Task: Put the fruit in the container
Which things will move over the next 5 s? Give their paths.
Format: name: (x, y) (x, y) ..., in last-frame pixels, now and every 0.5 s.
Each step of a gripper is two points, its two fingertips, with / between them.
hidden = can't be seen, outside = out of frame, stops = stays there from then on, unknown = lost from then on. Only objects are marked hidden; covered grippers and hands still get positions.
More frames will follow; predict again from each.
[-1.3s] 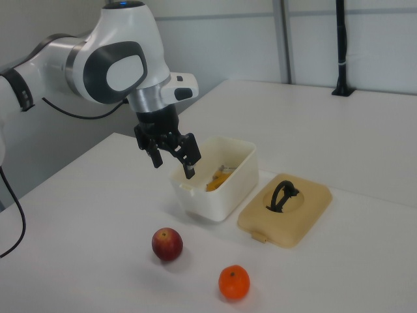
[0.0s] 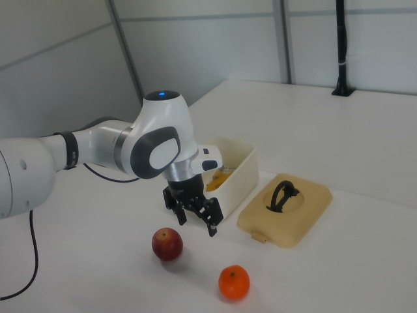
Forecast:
orange: (234, 282) (234, 282) (234, 282) (236, 277) (238, 258) (222, 220) (206, 181) (205, 179) (211, 190) (212, 194) (212, 194)
red apple: (167, 245) (167, 245) (167, 245) (167, 245) (167, 245) (167, 245) (167, 245) (167, 245) (167, 245) (167, 225) (167, 199)
gripper: (213, 233)/(186, 223) (228, 251)/(200, 242) (242, 276)/(214, 266) (245, 292)/(218, 282) (250, 269)/(230, 258) (228, 185)/(212, 171) (207, 177)/(197, 164) (202, 177)/(190, 164) (180, 209)/(161, 201) (177, 239)/(158, 232) (178, 247)/(162, 240)

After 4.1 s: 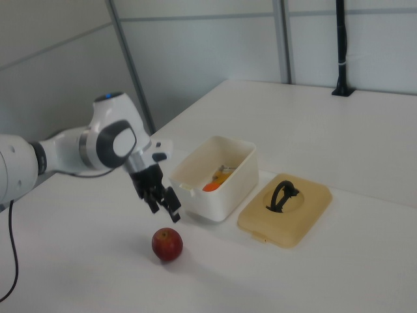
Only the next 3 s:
red apple: (167, 245) (167, 218) (167, 191) (177, 176) (201, 175) (214, 170) (220, 163)
gripper: (177, 221)/(158, 213) (177, 245)/(158, 238) (177, 230)/(161, 223) (187, 172)/(174, 160) (206, 179)/(194, 166) (184, 183)/(164, 175) (182, 184)/(156, 178)

